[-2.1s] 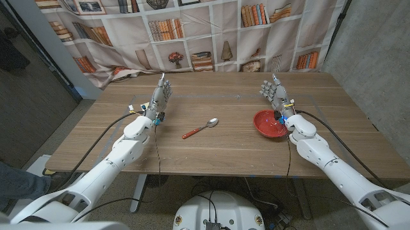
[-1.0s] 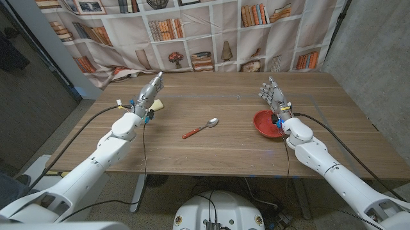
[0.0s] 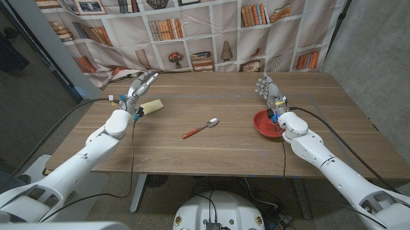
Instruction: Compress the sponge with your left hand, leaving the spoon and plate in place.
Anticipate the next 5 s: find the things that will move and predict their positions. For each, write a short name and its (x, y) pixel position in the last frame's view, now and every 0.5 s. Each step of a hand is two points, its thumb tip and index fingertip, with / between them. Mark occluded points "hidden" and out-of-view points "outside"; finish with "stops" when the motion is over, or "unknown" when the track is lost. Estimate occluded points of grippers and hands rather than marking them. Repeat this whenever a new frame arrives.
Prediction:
left hand: (158, 73)/(151, 72) (158, 78)/(148, 73) (158, 81)/(147, 73) (157, 84)/(146, 75) (155, 88)/(146, 77) (153, 92)/(146, 79) (155, 97)/(148, 83) (157, 102)/(151, 87) (159, 106)/(153, 91) (158, 109)/(155, 94) (159, 110)/(156, 96)
right hand: (265, 73)/(258, 80) (263, 70)/(257, 77) (262, 68)/(255, 76) (260, 69)/(254, 76) (259, 69)/(252, 76) (257, 69)/(251, 77) (257, 69)/(250, 77) stops

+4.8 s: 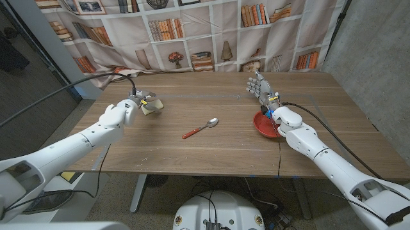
yellow sponge: (152, 107) (152, 107) (152, 106) (153, 106) (154, 106) (154, 105) (155, 104) (156, 105) (155, 102) (156, 98) (159, 93)
left hand: (159, 110)/(156, 96) (159, 110)/(156, 97) (160, 110)/(158, 99) (161, 109)/(160, 100) (161, 108)/(162, 101) (162, 106)/(165, 100) (163, 104)/(167, 99) (163, 101)/(167, 96) (162, 98)/(165, 92) (161, 94)/(165, 87) (162, 89)/(167, 83)

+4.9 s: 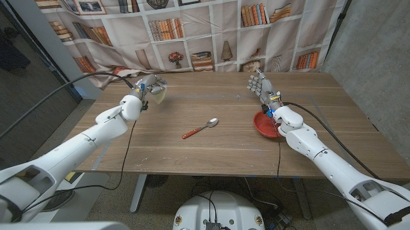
yellow sponge: (158, 94) (161, 91) (163, 89) (162, 90) (161, 91) (159, 91) (156, 93) (154, 96) (153, 97) (153, 99) (154, 101)
left hand: (162, 89)/(167, 84) (164, 86)/(168, 82) (165, 85)/(169, 82) (164, 85)/(169, 83) (164, 85)/(168, 83) (163, 86)/(167, 84) (161, 88)/(166, 86) (160, 91)/(164, 88) (158, 93)/(163, 90) (160, 96)/(164, 93) (162, 100)/(166, 96)

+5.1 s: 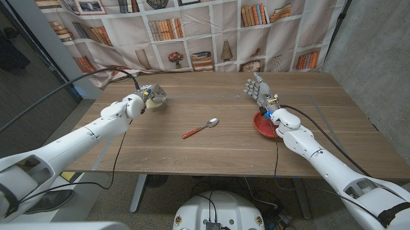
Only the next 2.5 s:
left hand: (163, 100)/(167, 97) (165, 103)/(166, 96) (165, 103)/(165, 97) (163, 97)/(164, 90) (171, 81)/(168, 78) (176, 72)/(171, 71)

